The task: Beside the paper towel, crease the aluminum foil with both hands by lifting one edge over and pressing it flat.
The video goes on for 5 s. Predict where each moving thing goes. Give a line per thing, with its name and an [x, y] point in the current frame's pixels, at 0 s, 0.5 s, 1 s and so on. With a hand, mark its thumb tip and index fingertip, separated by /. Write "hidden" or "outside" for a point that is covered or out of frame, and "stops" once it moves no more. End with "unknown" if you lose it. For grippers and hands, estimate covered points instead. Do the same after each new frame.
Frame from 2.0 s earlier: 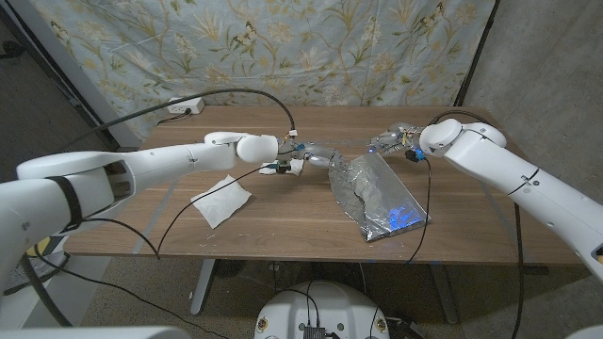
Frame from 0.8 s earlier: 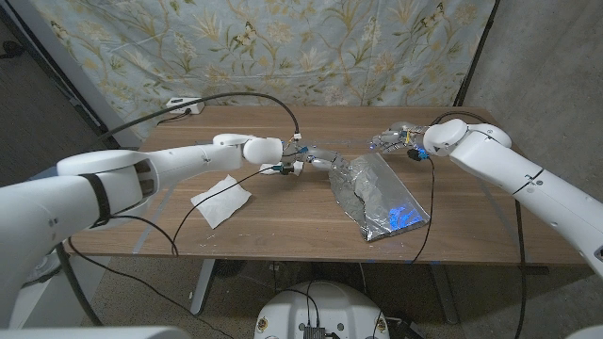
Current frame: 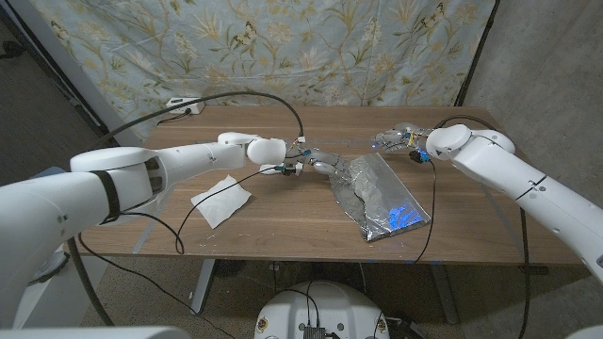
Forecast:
right robot hand: [375, 137]/[371, 144] [374, 135]/[372, 141] [374, 134]/[373, 139] [373, 136]/[372, 139] [371, 139]/[370, 142] [367, 144]/[366, 146] [364, 149]/[363, 150] [363, 153]/[361, 154] [363, 157]/[361, 158] [365, 163]/[360, 159] [366, 165]/[361, 161]

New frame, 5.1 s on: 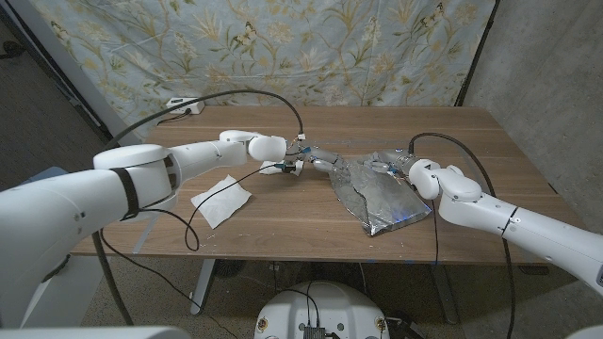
right robot hand: [367, 166]/[361, 161] [367, 166]/[361, 161] [364, 161]/[362, 158] [367, 160]/[365, 157] [373, 164]/[373, 161] [379, 169]/[380, 167] [381, 173]/[384, 171] [380, 177]/[384, 175] [381, 179]/[385, 177] [383, 179]/[388, 177] [388, 175]/[391, 174]

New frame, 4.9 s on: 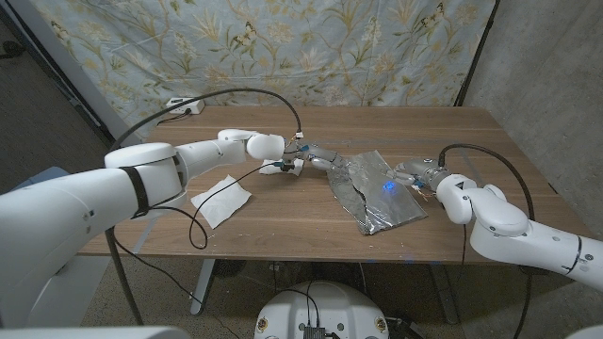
right robot hand: [387, 174]/[390, 173] [390, 176]/[393, 175] [392, 182]/[396, 181] [393, 188]/[399, 187] [394, 194]/[399, 193] [394, 200]/[399, 199] [394, 205]/[399, 203] [394, 208]/[400, 205] [395, 209]/[401, 205] [397, 206]/[402, 203] [396, 198]/[401, 196]

